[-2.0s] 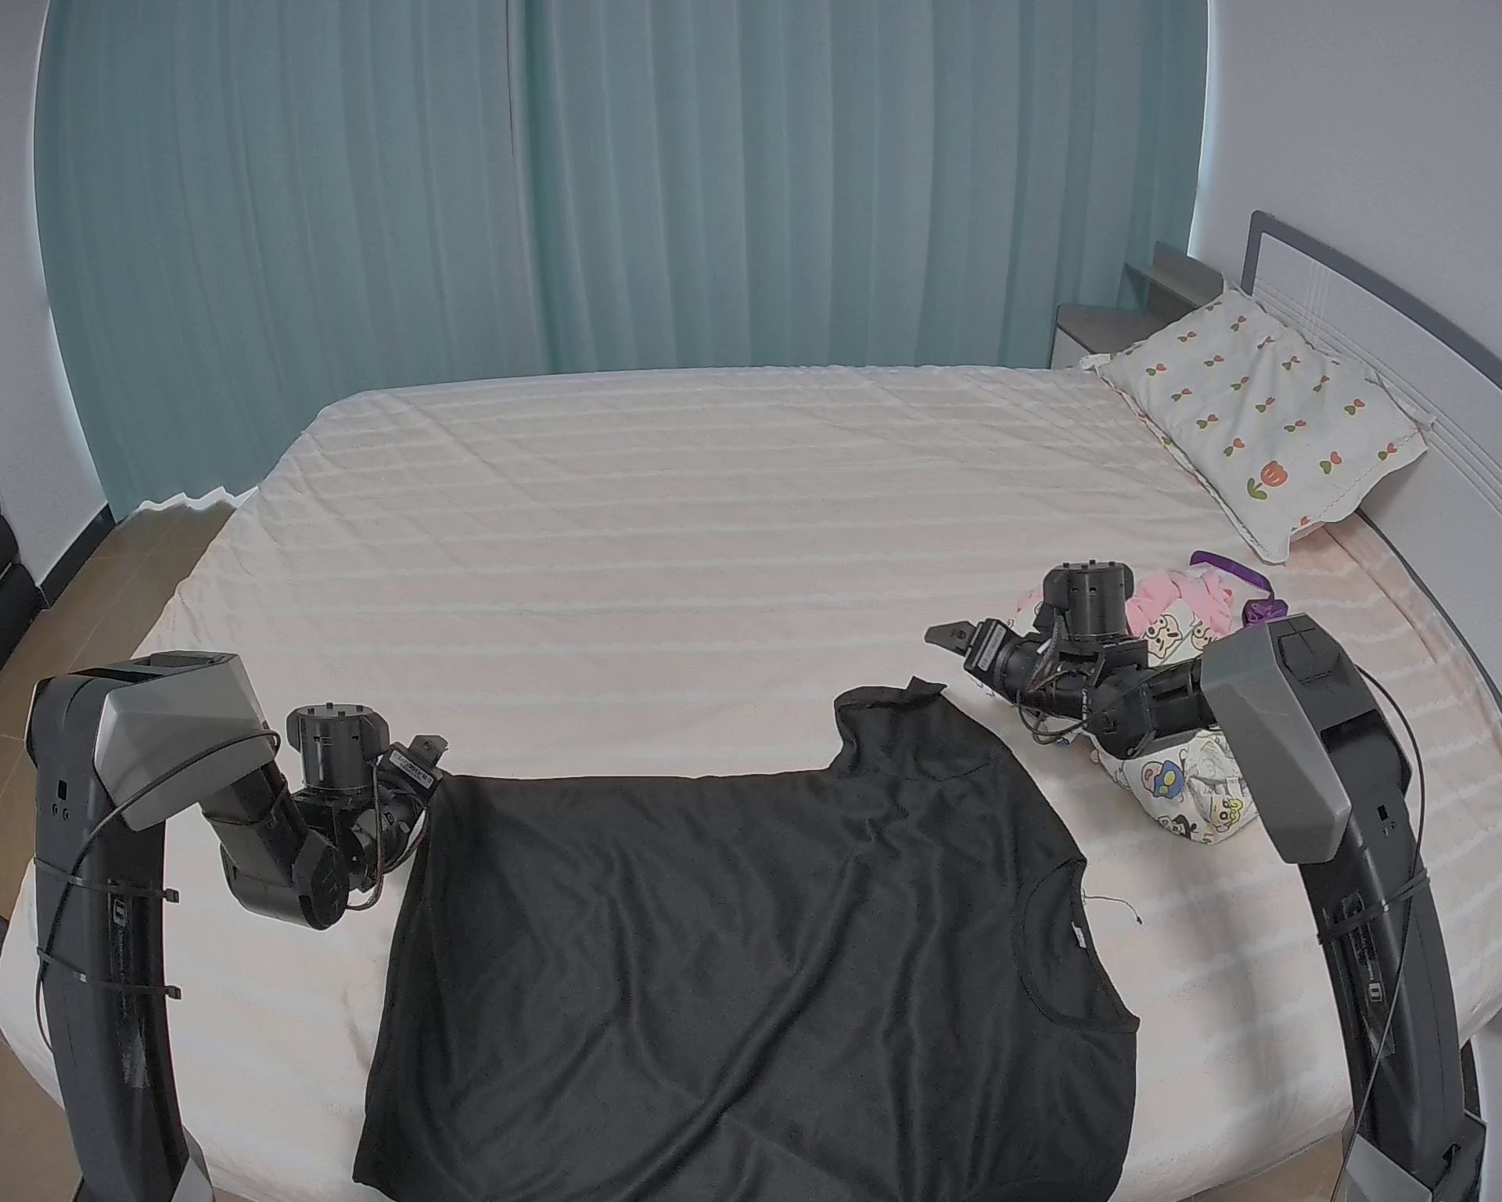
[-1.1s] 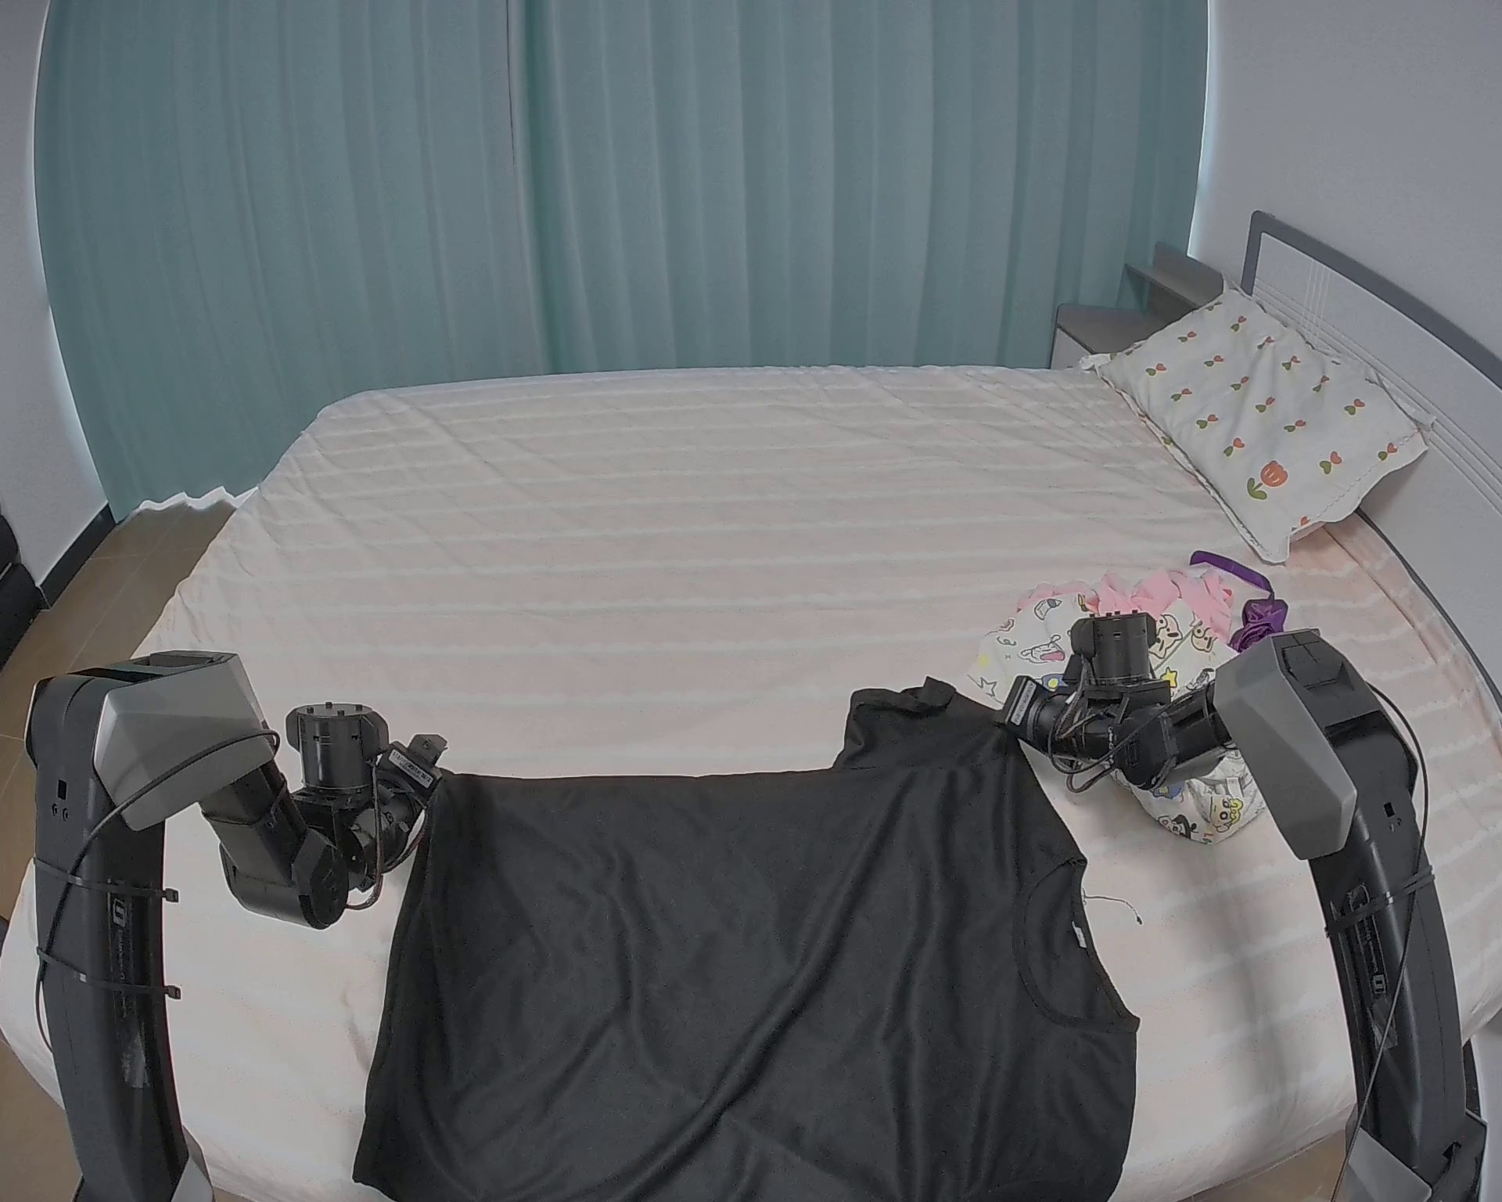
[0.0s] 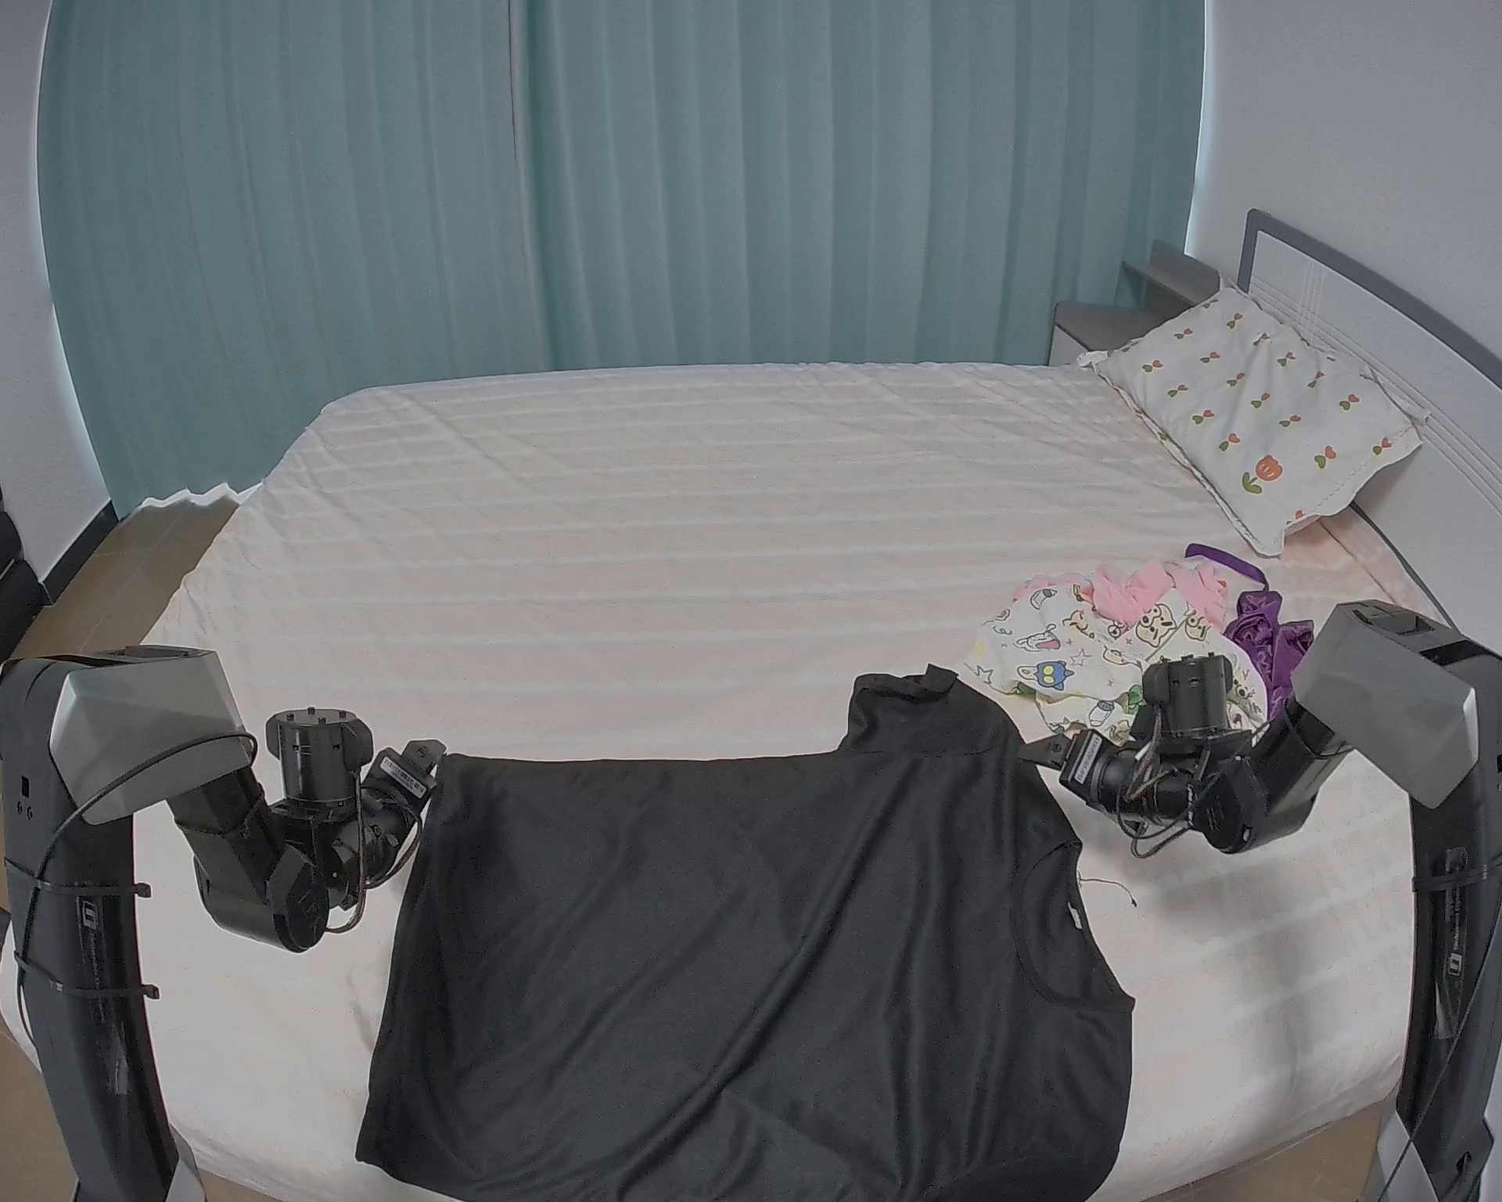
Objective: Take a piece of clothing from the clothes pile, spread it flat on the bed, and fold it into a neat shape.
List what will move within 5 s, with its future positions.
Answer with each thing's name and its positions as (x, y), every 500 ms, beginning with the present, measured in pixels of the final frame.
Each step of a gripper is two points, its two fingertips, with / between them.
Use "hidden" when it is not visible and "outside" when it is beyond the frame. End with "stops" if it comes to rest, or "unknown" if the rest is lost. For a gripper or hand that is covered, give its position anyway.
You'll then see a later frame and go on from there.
black T-shirt: (767, 970) (775, 904) (778, 858) (777, 850) (776, 850) (773, 847) (771, 831) stops
robot's left gripper: (394, 828)/(440, 750) (392, 944)/(449, 871) (372, 999)/(448, 947) (382, 984)/(461, 938) (408, 975)/(413, 972) stops
robot's right gripper: (1023, 752)/(1088, 797) (1088, 818)/(1147, 874) (1099, 839)/(1153, 897) (1092, 879)/(1148, 933) (1063, 906)/(1130, 940) (1050, 892)/(1070, 901) (1070, 801)/(1073, 803) (1039, 754)/(1099, 781) (1046, 866)/(1111, 900) (1005, 1002)/(1087, 1017) (984, 1001)/(1070, 1014)

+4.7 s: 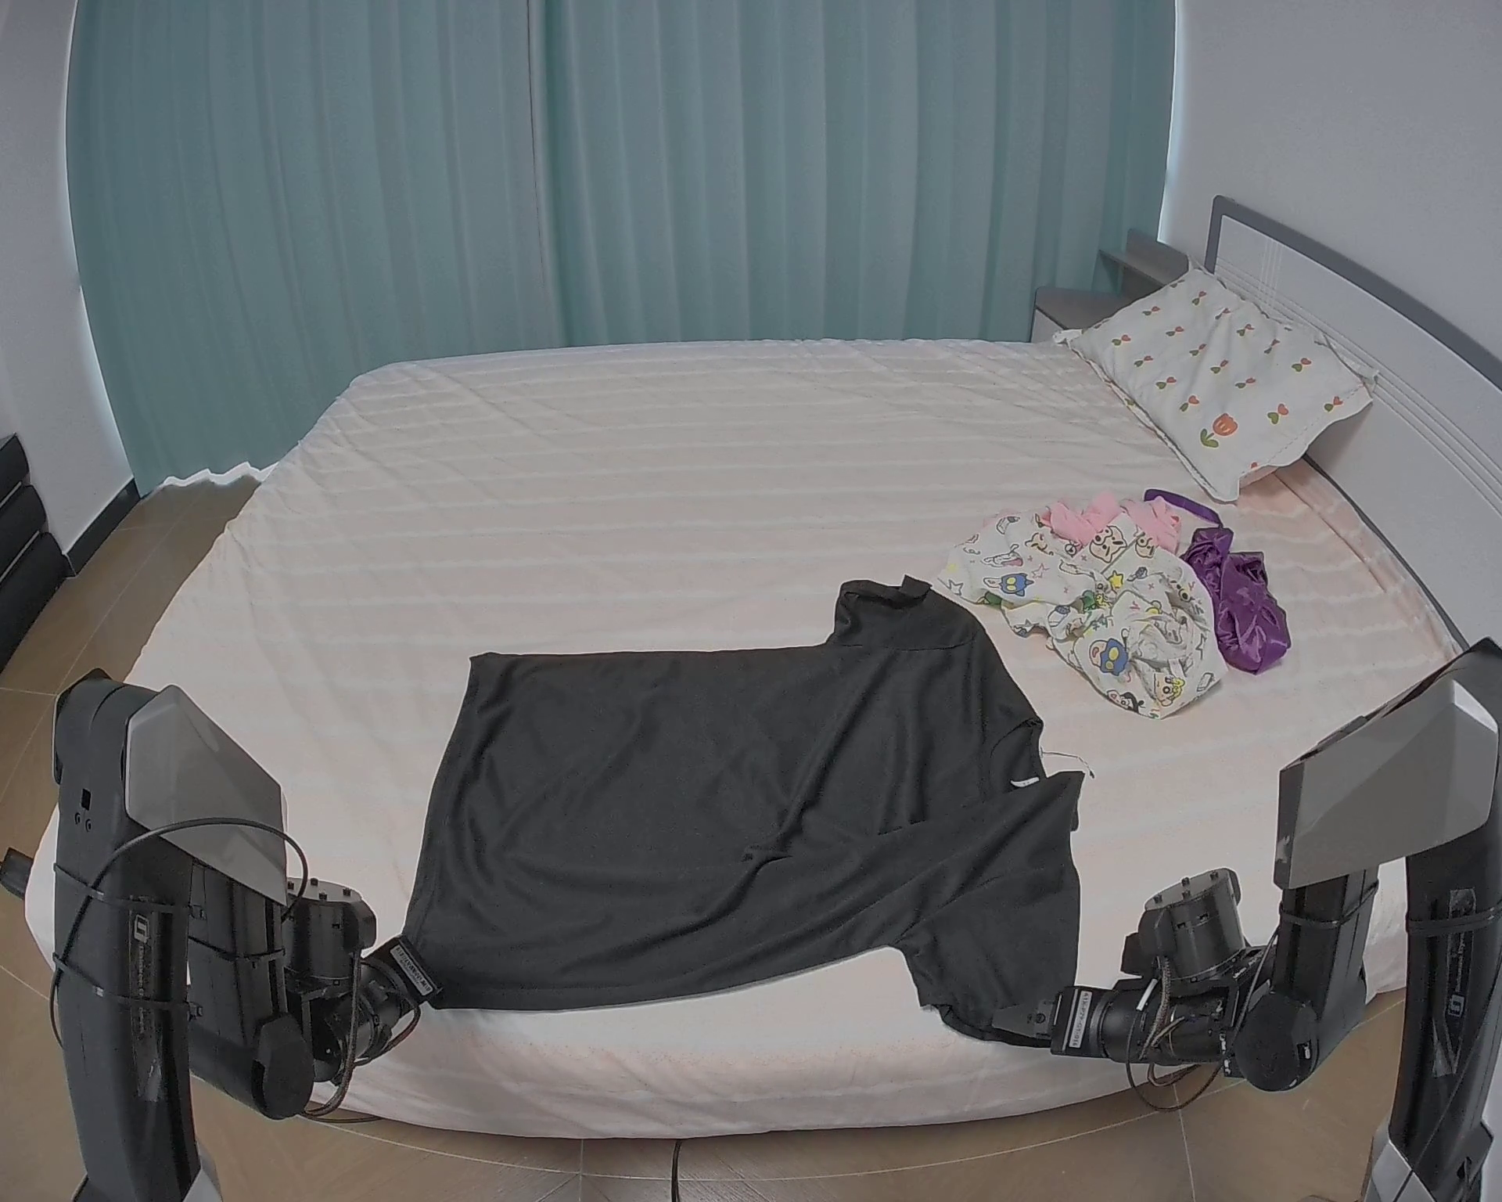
robot's left gripper: (405, 970)/(409, 968) (405, 970)/(409, 967) (405, 970)/(409, 967) (394, 951)/(398, 948) (367, 858)/(371, 855) (359, 904)/(364, 901) (376, 991)/(381, 989) (386, 1042)/(392, 1041) (375, 968)/(380, 967) (391, 876)/(396, 874) (414, 841)/(419, 839)
robot's right gripper: (999, 1014)/(1084, 1026) (978, 998)/(1064, 1011) (1044, 1023)/(1048, 1024) (1100, 988)/(1104, 989) (1150, 855)/(1153, 857) (1174, 899)/(1177, 901) (1176, 948)/(1180, 949) (1177, 991)/(1181, 991) (1172, 901)/(1176, 901) (1145, 829)/(1149, 830) (1117, 806)/(1121, 806)

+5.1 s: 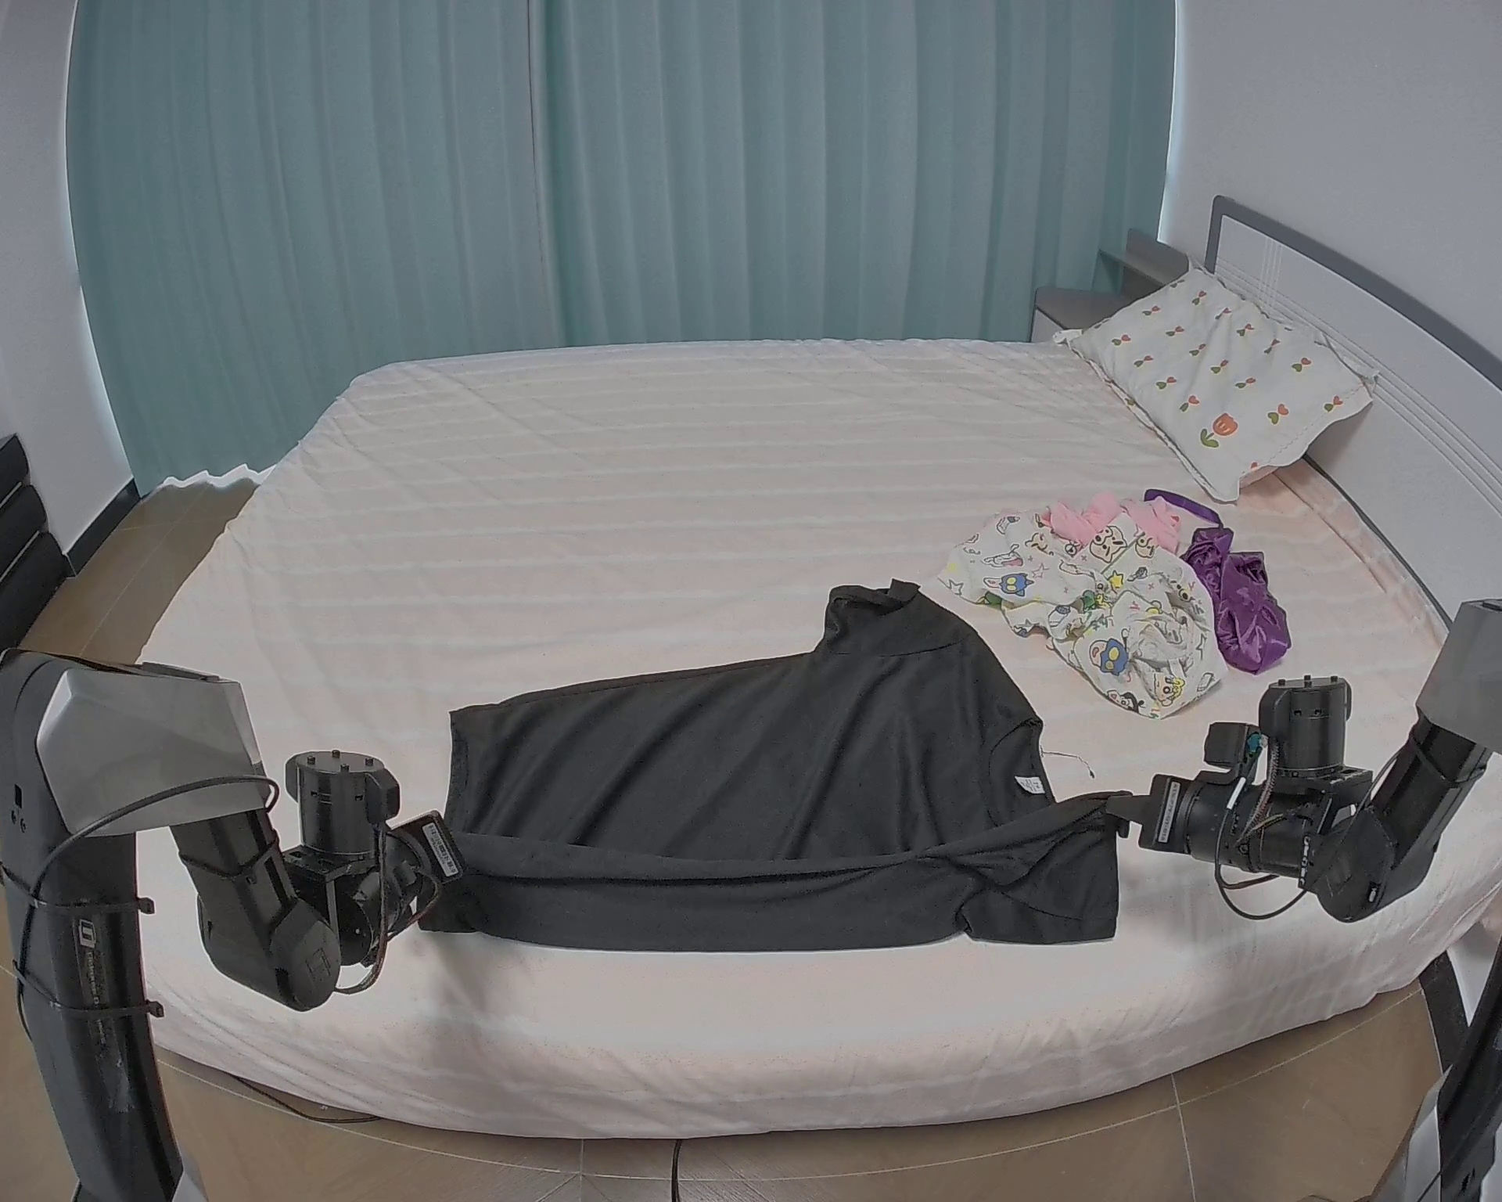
robot's left gripper: (419, 836)/(424, 833) (438, 820)/(443, 818) (398, 827)/(473, 780) (389, 877)/(446, 805) (398, 897)/(448, 817) stops
robot's right gripper: (1113, 802)/(1117, 802) (1090, 783)/(1093, 784) (1050, 757)/(1106, 797) (1045, 738)/(1094, 807) (1003, 764)/(1058, 830) (1003, 746)/(1057, 813) (992, 758)/(1048, 821) (1000, 780)/(1041, 825) (1024, 801)/(1027, 805) (1034, 796)/(1038, 800) (1016, 850)/(1067, 893)

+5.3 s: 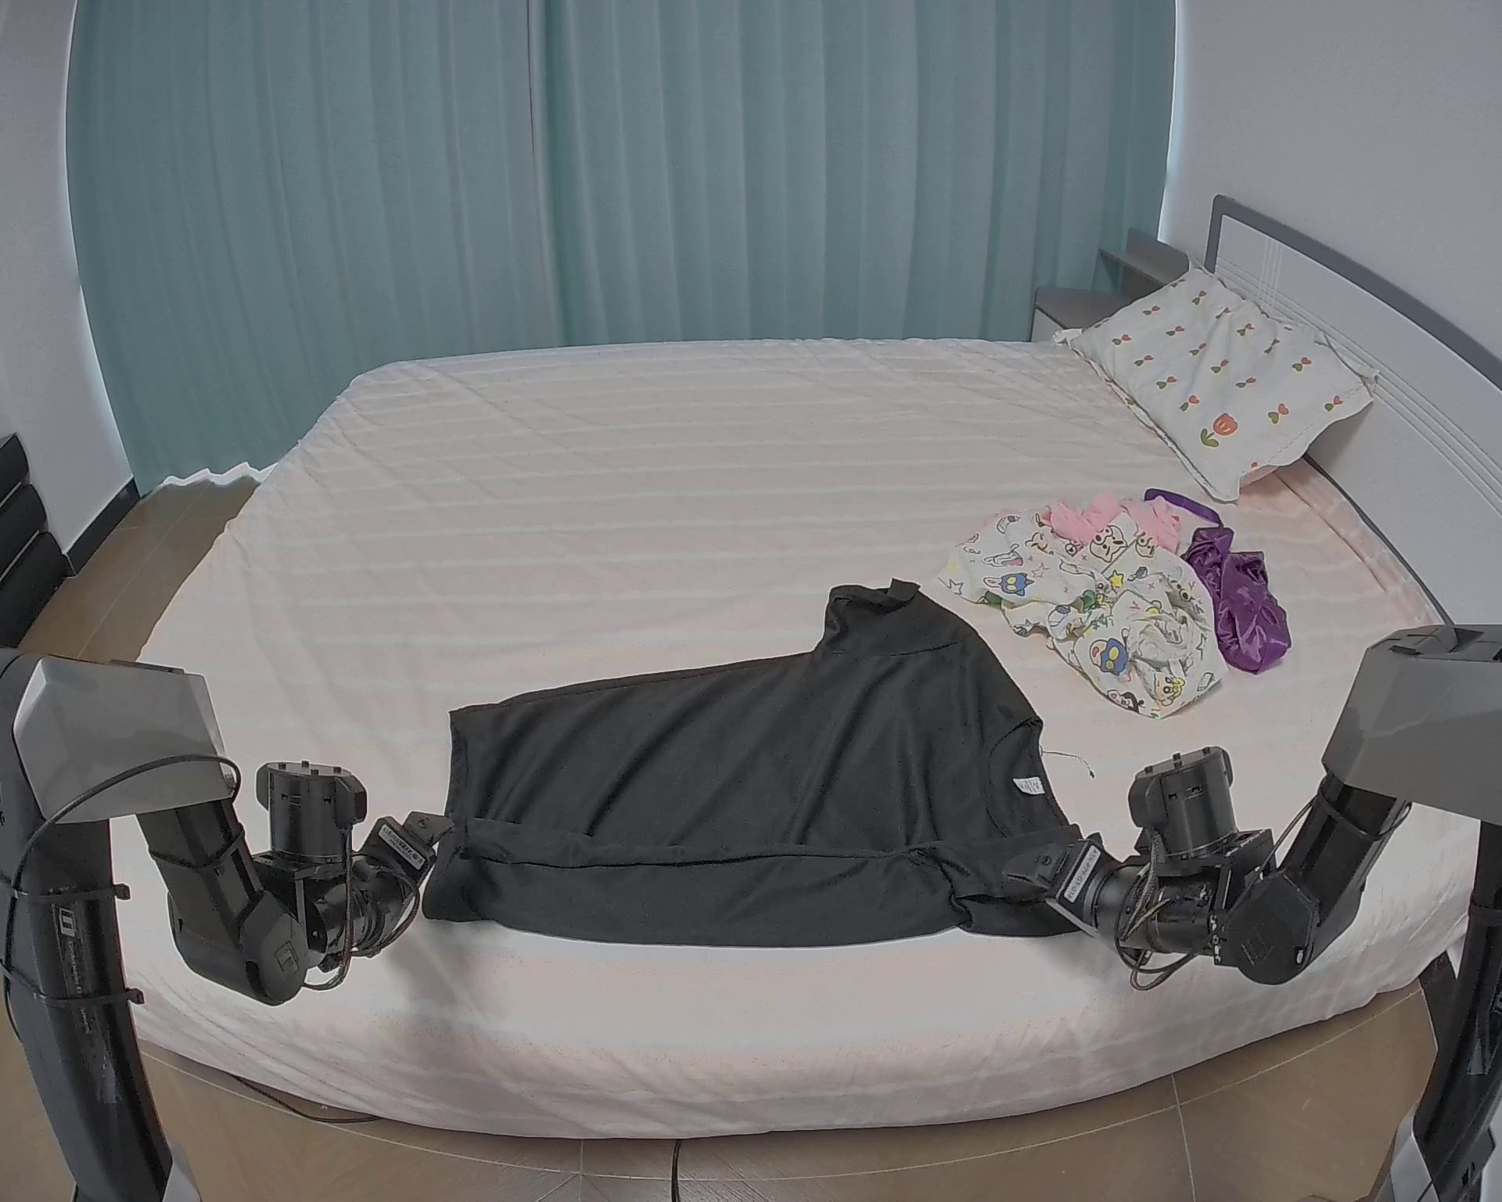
black T-shirt: (781, 796) (781, 796) (781, 796) (781, 796) (781, 796) (781, 798) (781, 798) (781, 798) (781, 809) (781, 835) (781, 890)
robot's left gripper: (397, 906)/(448, 827) (398, 906)/(448, 827) (398, 906)/(448, 827) (398, 906)/(448, 827) (398, 906)/(448, 827) (398, 906)/(448, 827) (397, 900)/(447, 821) (412, 858)/(471, 785) (449, 855)/(516, 786) (441, 854)/(507, 783) (420, 902)/(501, 853)
robot's right gripper: (1015, 865)/(1089, 922) (1042, 821)/(1106, 883) (1067, 858)/(1072, 863) (1088, 853)/(1091, 856) (1100, 879)/(1104, 883) (1064, 863)/(1133, 919) (1039, 798)/(1102, 855) (1033, 785)/(1094, 836) (1047, 790)/(1106, 842) (1066, 777)/(1124, 831) (1065, 790)/(1124, 841)

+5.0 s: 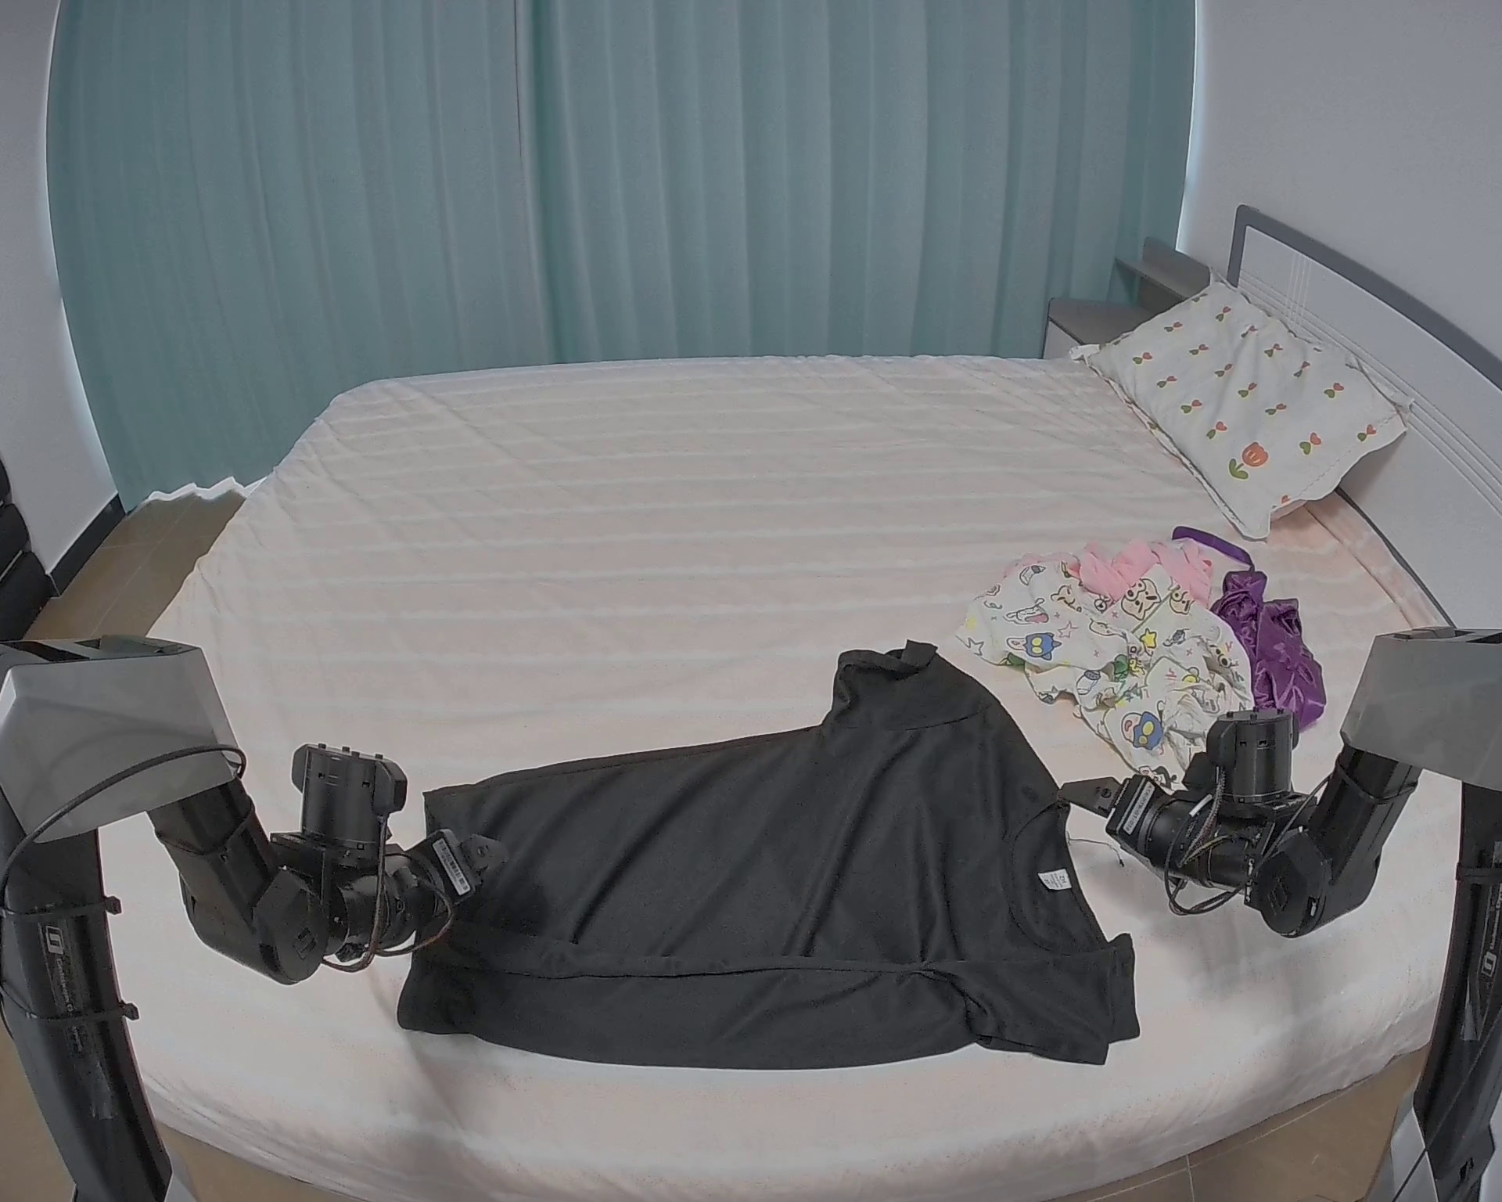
robot's left gripper: (420, 902)/(501, 853) (422, 944)/(514, 906) (462, 958)/(557, 921) (499, 961)/(600, 927) (440, 946)/(538, 916) (482, 934)/(498, 928) (445, 898)/(450, 896) (431, 879)/(436, 876) (423, 879)/(428, 876) (411, 886)/(416, 883) (413, 891)/(418, 889)
robot's right gripper: (1065, 790)/(1124, 841) (1062, 799)/(1123, 848) (1059, 806)/(1119, 854) (1058, 807)/(1118, 855) (1057, 807)/(1117, 855) (1055, 818)/(1115, 864) (1061, 885)/(1124, 908) (1058, 940)/(1119, 945) (1094, 938)/(1097, 938) (1108, 917)/(1112, 917) (1046, 913)/(1111, 904)

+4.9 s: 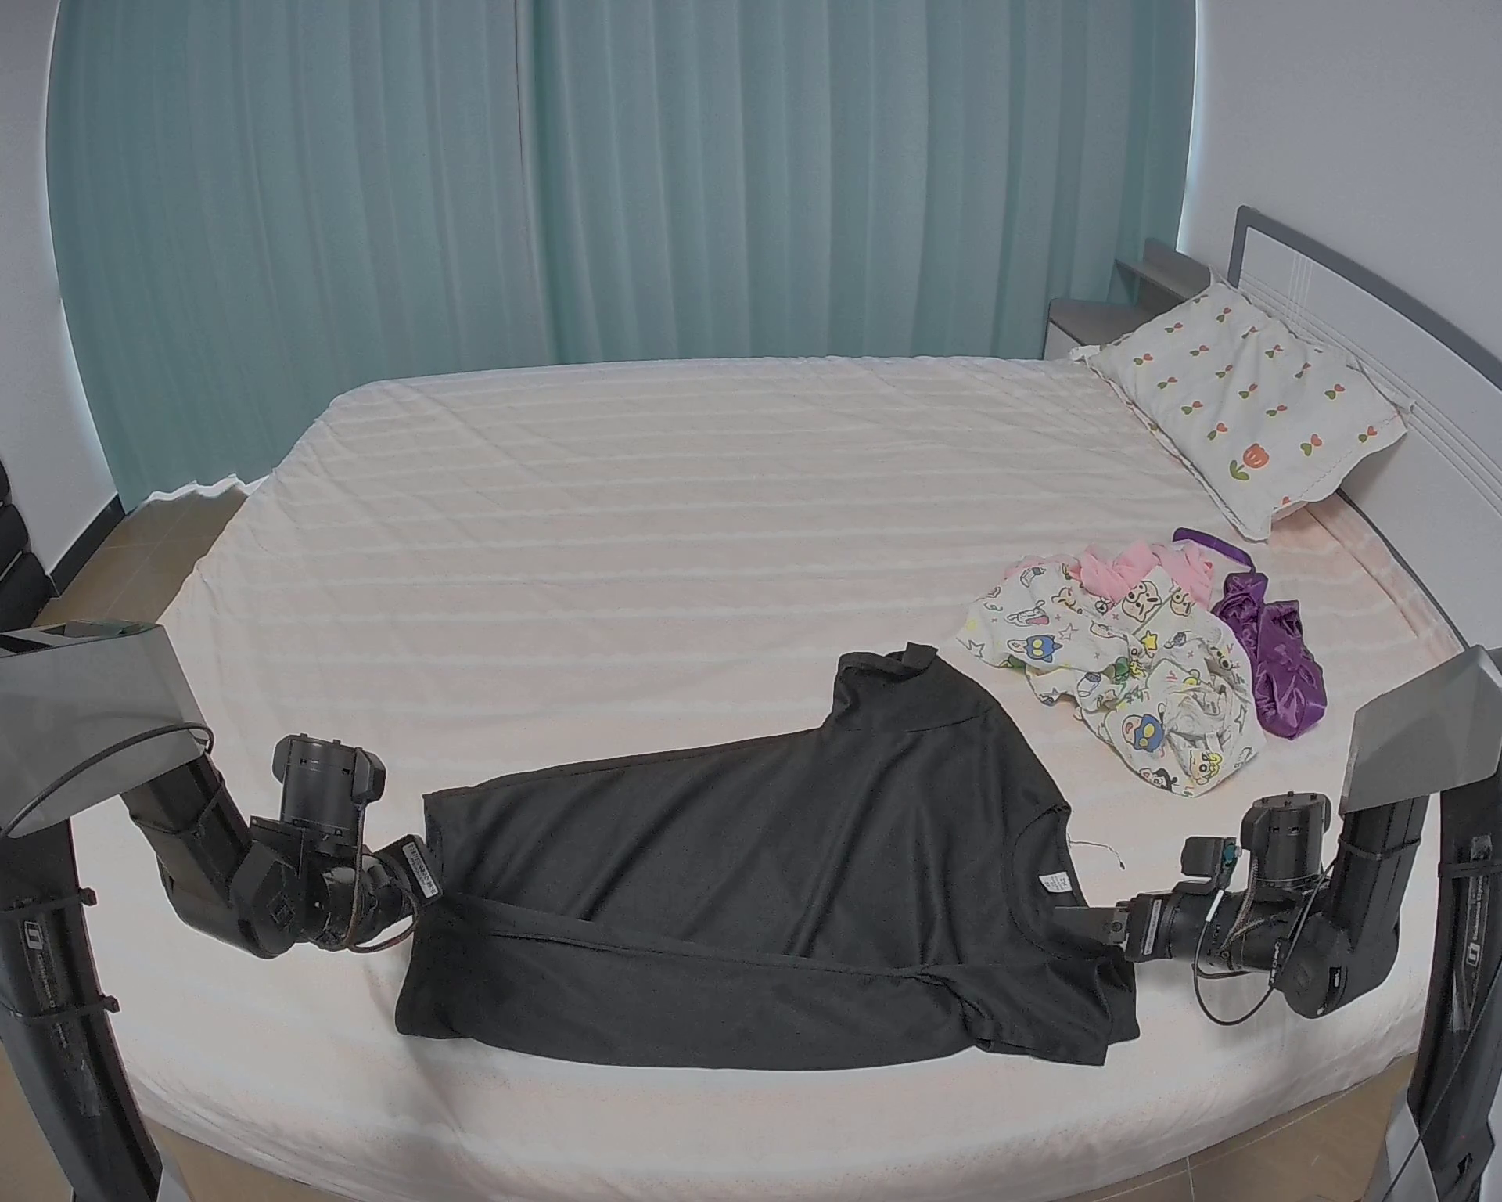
robot's left gripper: (413, 890)/(418, 888) (416, 894)/(421, 891) (414, 896)/(419, 894) (405, 912)/(410, 910) (378, 966)/(383, 964) (383, 990)/(388, 988) (387, 987)/(393, 985) (388, 987)/(393, 985) (387, 983)/(393, 981) (385, 977)/(390, 975) (362, 1000)/(368, 998)
robot's right gripper: (1060, 909)/(1119, 905) (1030, 964)/(1097, 936) (1075, 959)/(1079, 957) (1092, 942)/(1096, 940) (1102, 930)/(1106, 928) (1087, 931)/(1103, 925) (1064, 938)/(1116, 924) (1065, 928)/(1118, 907) (1060, 948)/(1095, 930) (1094, 939)/(1097, 937) (1116, 930)/(1119, 929)

